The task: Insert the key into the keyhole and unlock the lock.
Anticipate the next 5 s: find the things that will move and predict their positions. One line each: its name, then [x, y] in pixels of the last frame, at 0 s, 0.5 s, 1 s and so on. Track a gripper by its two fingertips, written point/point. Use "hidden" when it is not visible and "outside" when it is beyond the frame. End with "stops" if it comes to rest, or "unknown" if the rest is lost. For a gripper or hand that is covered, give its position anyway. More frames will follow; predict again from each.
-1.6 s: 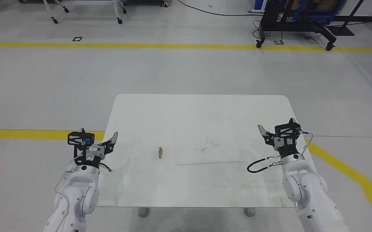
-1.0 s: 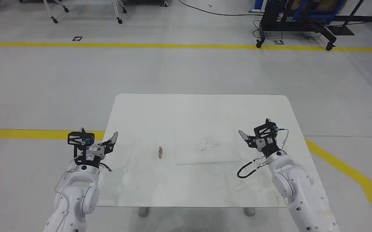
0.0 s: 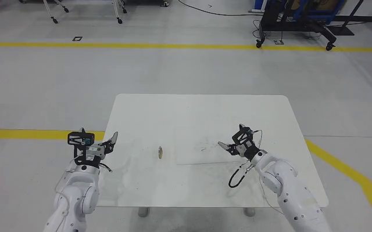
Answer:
small silver key: [203, 149] hidden hidden hidden hidden [207, 143] [206, 144] [205, 146] [206, 146] [208, 145] [211, 142]
white sheet of paper: [206, 145] [206, 145] [206, 145] [206, 146] [206, 143] [210, 137] [210, 138] [209, 140] [209, 141] [211, 145] [214, 152]
robot's left gripper: [84, 130]/[121, 134] [84, 130]/[121, 134] [84, 130]/[121, 134] [84, 130]/[121, 134] [84, 130]/[121, 134] [84, 130]/[121, 134] [108, 126]/[144, 139] [140, 122]/[170, 144] [172, 121]/[192, 146] [176, 126]/[193, 150] [164, 118]/[185, 139]
robot's right gripper: [217, 144]/[241, 125] [206, 159]/[219, 131] [203, 158]/[208, 141] [202, 151]/[202, 149] [202, 147]/[202, 147] [205, 143]/[205, 143] [205, 143]/[205, 143] [204, 146]/[204, 146] [203, 147]/[203, 147] [205, 145]/[205, 145] [210, 142]/[210, 142]

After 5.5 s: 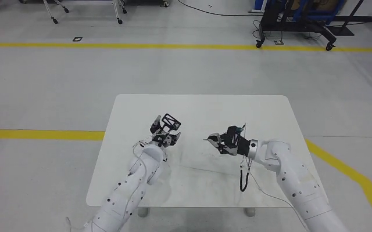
small silver key: [208, 140] [204, 130] [198, 130] [190, 132] [185, 135] [182, 137] [181, 138] [181, 139] [181, 143] [181, 147] [182, 143]
robot's left gripper: [157, 117]/[182, 136] [146, 120]/[168, 132] [157, 126]/[164, 132] [169, 130]/[171, 137] [178, 134]/[179, 139] [180, 136]/[180, 140] [180, 138]/[180, 139] [179, 139]/[179, 139] [179, 144]/[179, 144] stops
robot's right gripper: [207, 140]/[207, 140] [205, 130]/[205, 129] [200, 129]/[200, 129] [187, 134]/[187, 134] [182, 138]/[182, 138] [182, 136]/[182, 136] [181, 137]/[181, 137] [182, 137]/[182, 136] [185, 153]/[186, 136] [182, 149]/[183, 143] [183, 145]/[183, 145]

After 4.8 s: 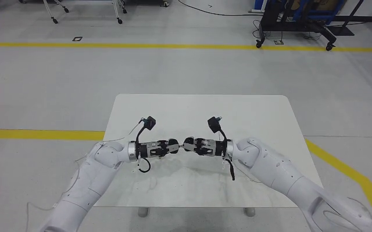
small silver key: [181, 146] [184, 139] [199, 128] [199, 127] [199, 127] [199, 127] [199, 127] [199, 127] [199, 127] [197, 127] [192, 128]
brass padlock: [160, 153] [160, 153] [160, 153] [160, 153] [160, 153] [160, 153] [160, 152] [160, 152] [163, 150] [166, 148] [168, 146]
robot's left gripper: [180, 146]/[180, 146] [172, 135]/[175, 143] [154, 136]/[174, 155] [154, 146]/[174, 161] [160, 147]/[168, 152] [163, 148]/[163, 148] [157, 145]/[167, 151] [160, 150]/[161, 150] [165, 145]/[166, 146] [165, 144]/[165, 144] [169, 142]/[169, 142]
robot's right gripper: [182, 146]/[183, 145] [186, 138]/[186, 138] [202, 127]/[202, 127] [202, 127]/[202, 127] [202, 127]/[202, 127] [202, 127]/[202, 127] [202, 127]/[202, 127] [202, 127]/[202, 127] [202, 127]/[202, 127] [197, 128]/[197, 128] [191, 131]/[191, 130]

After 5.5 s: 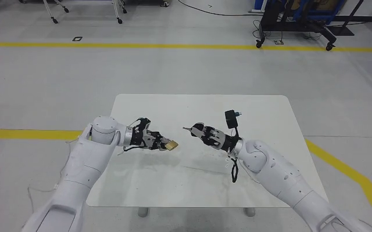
small silver key: [188, 129] [192, 123] [196, 118] [194, 121] [191, 127] [186, 133] [185, 135] [184, 135] stops
brass padlock: [169, 144] [170, 135] [171, 126] [172, 127] [175, 129] stops
robot's left gripper: [171, 143]/[171, 142] [176, 123]/[176, 123] [174, 122]/[174, 122] [174, 126]/[174, 126] [176, 127]/[176, 126] stops
robot's right gripper: [190, 129]/[191, 129] [200, 116]/[200, 116] [200, 117]/[200, 116] [195, 123]/[195, 123] [193, 125]/[194, 125] [187, 134]/[187, 134] [188, 134]/[188, 134] [187, 134]/[187, 134] [187, 133]/[187, 134] [184, 134]/[184, 134] [180, 129]/[187, 135]

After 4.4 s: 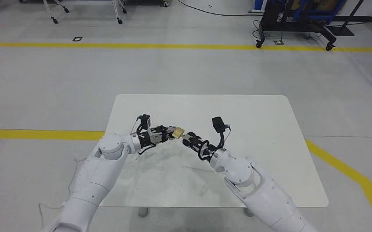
small silver key: [183, 136] [183, 134] [178, 134] [177, 131] [180, 128] [181, 129] [181, 129] [185, 127] [187, 127] stops
brass padlock: [176, 132] [177, 131] [173, 129] [173, 125] [177, 122] [177, 123] [177, 124] [179, 123] stops
robot's left gripper: [177, 128]/[177, 128] [177, 129]/[177, 128] [175, 124]/[175, 124] [176, 116]/[176, 116] [179, 117]/[179, 116] [180, 118]/[180, 117] stops
robot's right gripper: [184, 135]/[184, 135] [182, 131]/[185, 133] [178, 127]/[188, 142] [182, 126]/[181, 137] [182, 128]/[179, 135] [181, 128]/[180, 133] [180, 130]/[180, 130] [187, 127]/[187, 127] stops

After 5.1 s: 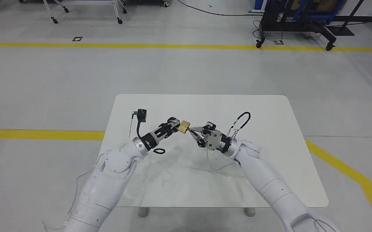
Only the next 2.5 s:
small silver key: [188, 129] [178, 137] [185, 147] [188, 153] [180, 156] [173, 158]
brass padlock: [181, 125] [176, 129] [181, 142] [184, 154] [178, 164] [176, 165]
white sheet of paper: [214, 152] [214, 152] [222, 157] [228, 161] stops
robot's left gripper: [180, 120]/[180, 120] [178, 119]/[178, 118] [186, 144]/[186, 144] [187, 147]/[188, 147] [174, 143]/[197, 141] [153, 114]/[171, 103]
robot's right gripper: [188, 128]/[188, 128] [202, 114]/[189, 140] [228, 119]/[224, 140] [228, 119]/[223, 141] [228, 119]/[223, 141] [259, 106]/[253, 123]

